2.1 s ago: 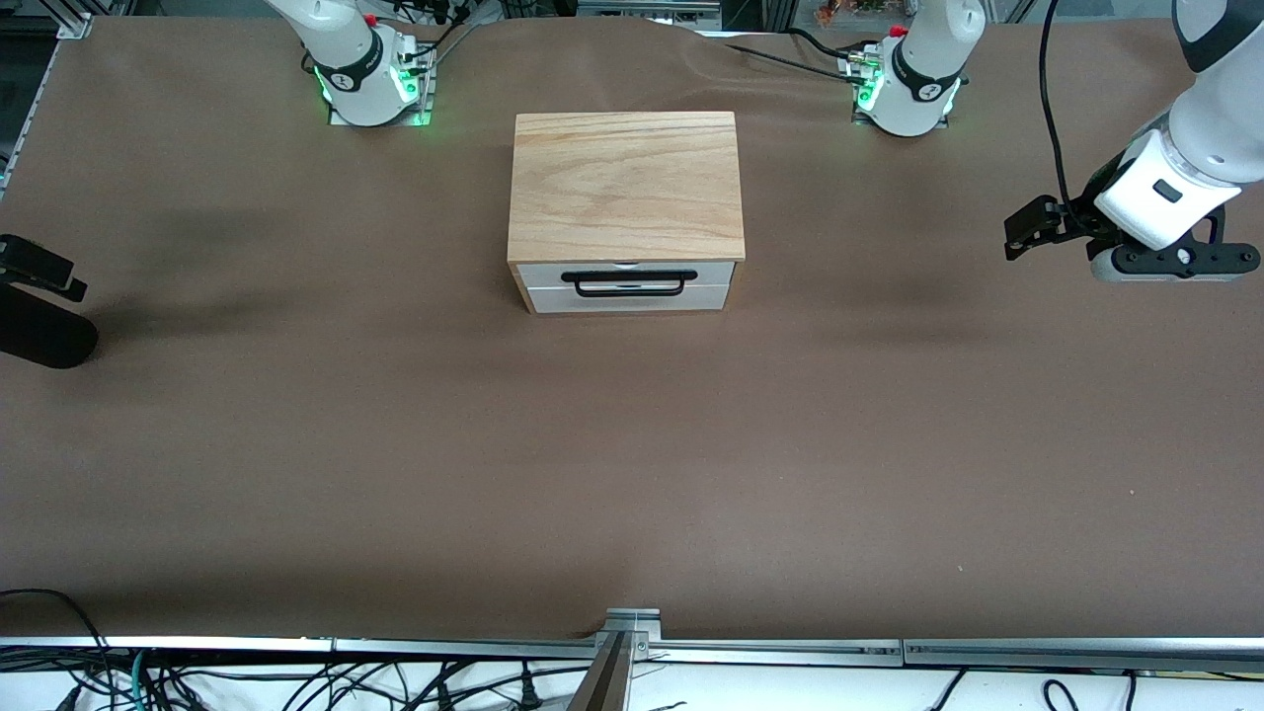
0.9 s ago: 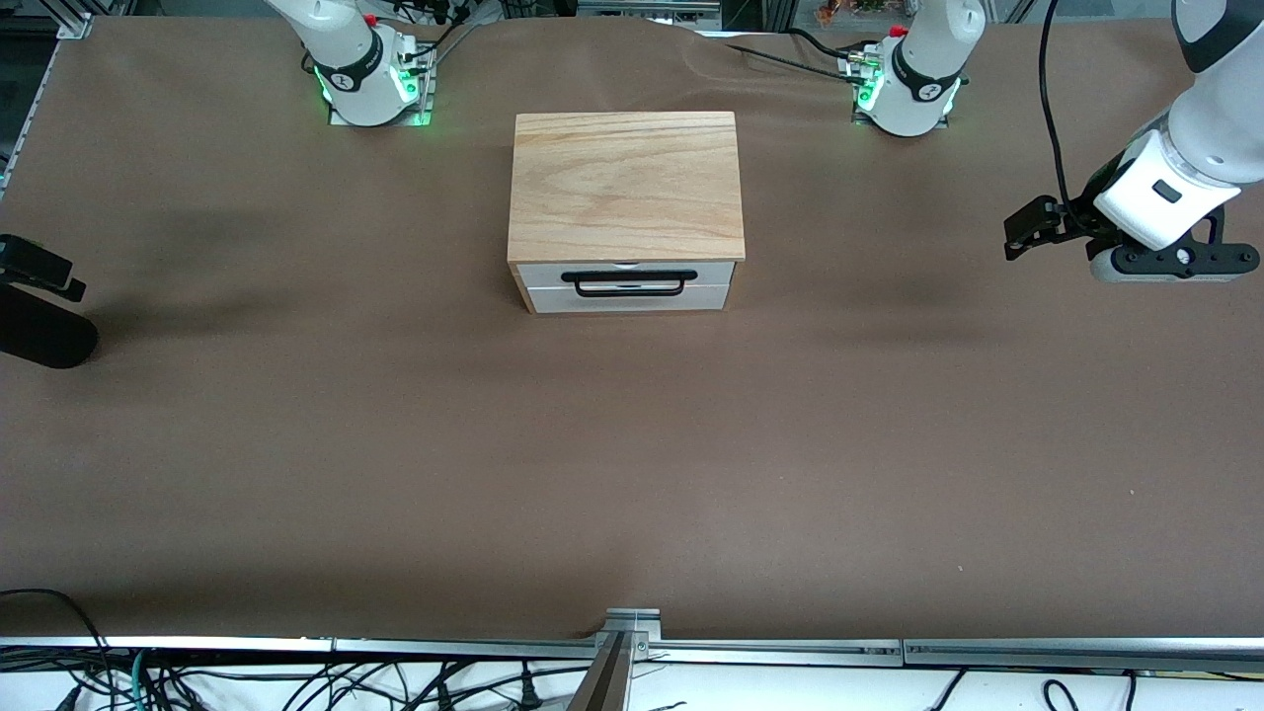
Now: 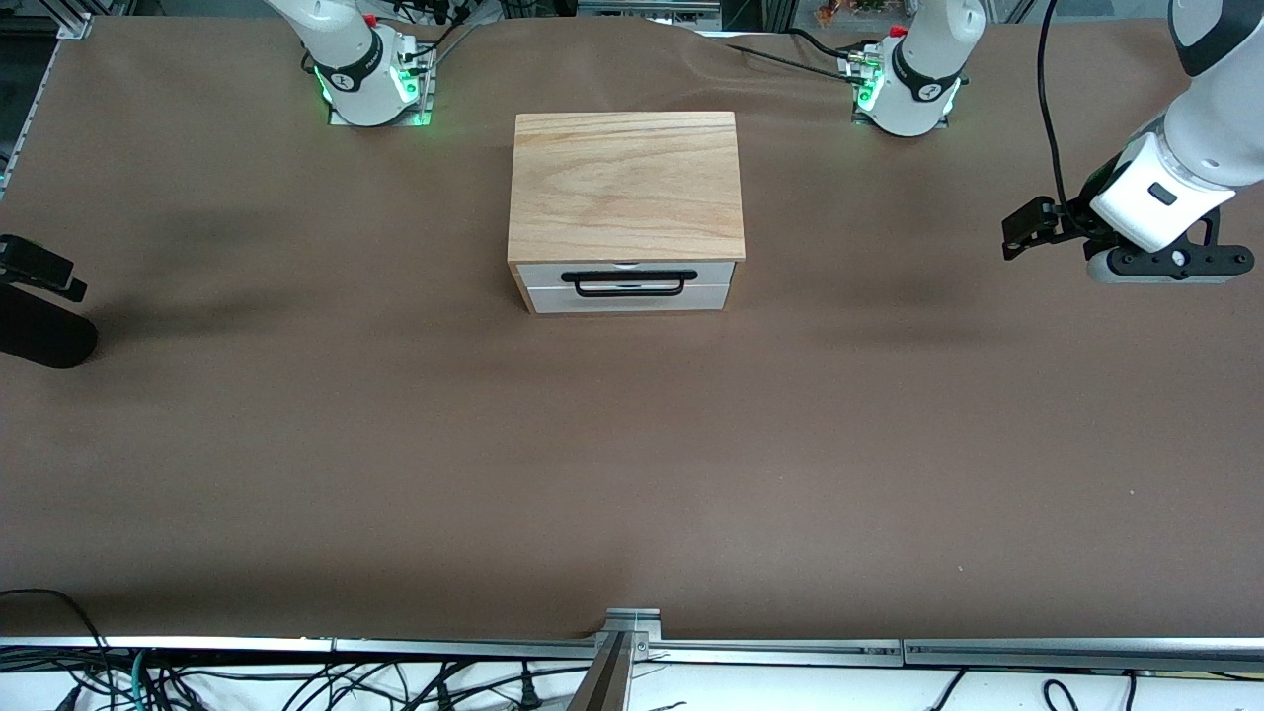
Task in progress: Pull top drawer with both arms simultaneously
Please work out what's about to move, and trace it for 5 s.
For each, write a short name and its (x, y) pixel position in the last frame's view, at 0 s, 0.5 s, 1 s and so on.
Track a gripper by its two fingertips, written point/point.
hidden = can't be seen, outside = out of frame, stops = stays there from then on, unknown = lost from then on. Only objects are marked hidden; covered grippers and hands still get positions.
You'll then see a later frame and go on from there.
robot's left gripper: (1007, 251)/(1082, 251) (1000, 253)/(1073, 253) (967, 301)/(1035, 302) (897, 330)/(954, 332) (803, 324)/(842, 332) (738, 315)/(759, 337) (680, 287)/(692, 313) (671, 269)/(677, 295) (671, 275)/(672, 289) stops
robot's right gripper: outside/(78, 293) (55, 305)/(128, 307) (243, 337)/(281, 334) (378, 346)/(381, 333) (464, 340)/(458, 323) (523, 330)/(515, 311) (564, 317)/(558, 297) (586, 316)/(581, 296) (594, 313)/(592, 299) (593, 308)/(591, 295) (593, 298)/(590, 283)

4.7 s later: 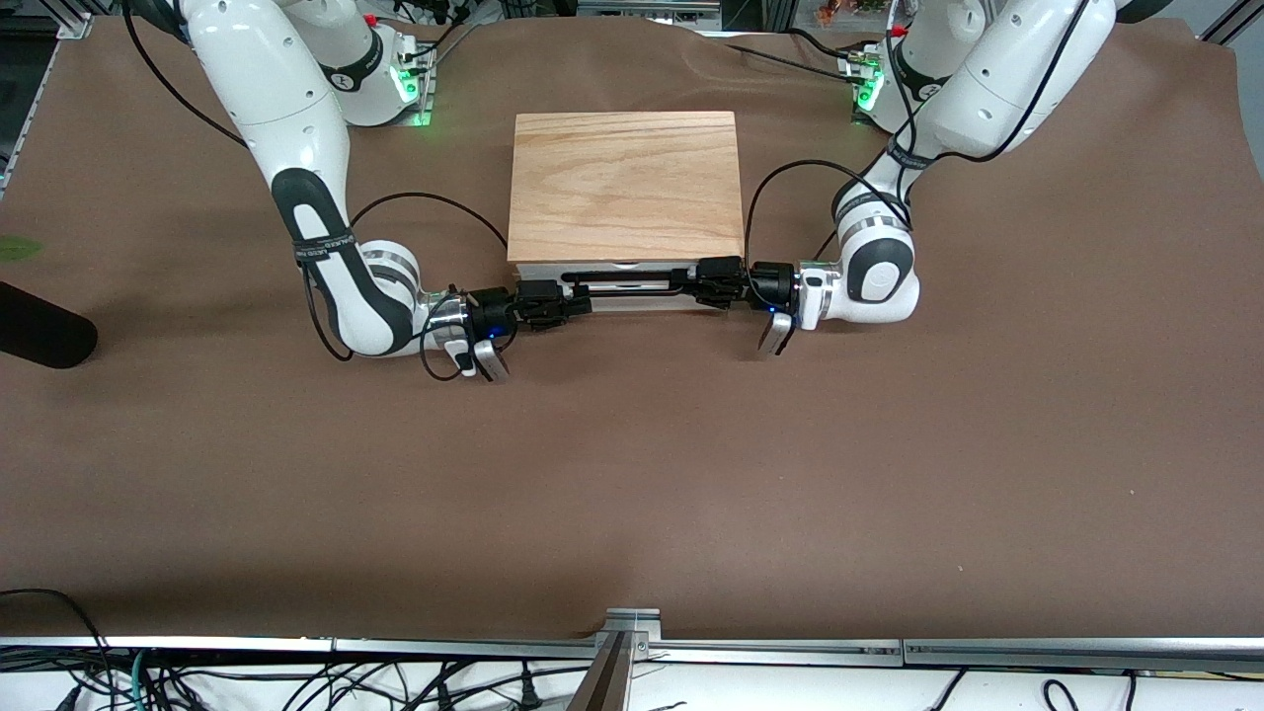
white-fronted wooden drawer with black handle: (626, 207) (626, 207) (626, 207) (626, 207) (626, 214) (626, 228) (626, 244) (626, 265) (626, 280) (627, 287) (628, 294)
robot's left gripper: (670, 275)/(669, 285) (670, 276)/(669, 285) (669, 278)/(668, 285) (667, 280)/(666, 286) (666, 288)/(666, 293) (664, 300)/(664, 303) (666, 323)/(665, 325) (666, 343)/(666, 345) (665, 363)/(665, 364) (667, 375)/(667, 376) (674, 381)/(674, 383)
robot's right gripper: (594, 304)/(591, 291) (594, 294)/(591, 281) (594, 290)/(593, 285) (594, 290)/(593, 286) (593, 297)/(593, 292) (593, 308)/(592, 304) (594, 332)/(593, 328) (593, 353)/(593, 349) (592, 372)/(591, 369) (594, 385)/(594, 382) (589, 394)/(589, 391)

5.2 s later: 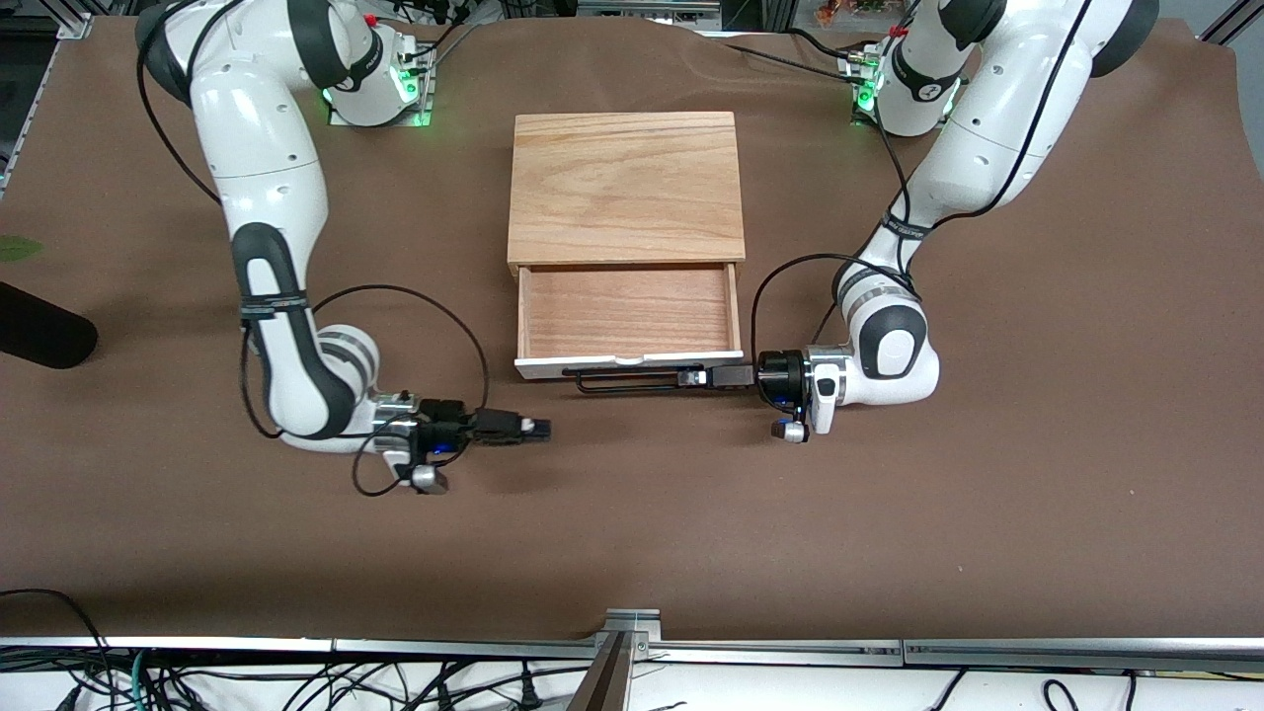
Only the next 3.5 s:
robot's left gripper: (677, 378)/(677, 380) (689, 377)/(689, 376) (752, 391)/(760, 392) (830, 351)/(865, 363) (960, 280)/(1025, 297) (1017, 251)/(1089, 264) (1059, 216)/(1139, 222) (1068, 207)/(1148, 211)
robot's right gripper: (554, 432)/(554, 426) (501, 447)/(508, 435) (379, 437)/(406, 416) (243, 387)/(285, 369) (147, 345)/(215, 338) (40, 314)/(126, 309) (2, 257)/(86, 253) (42, 267)/(121, 262)

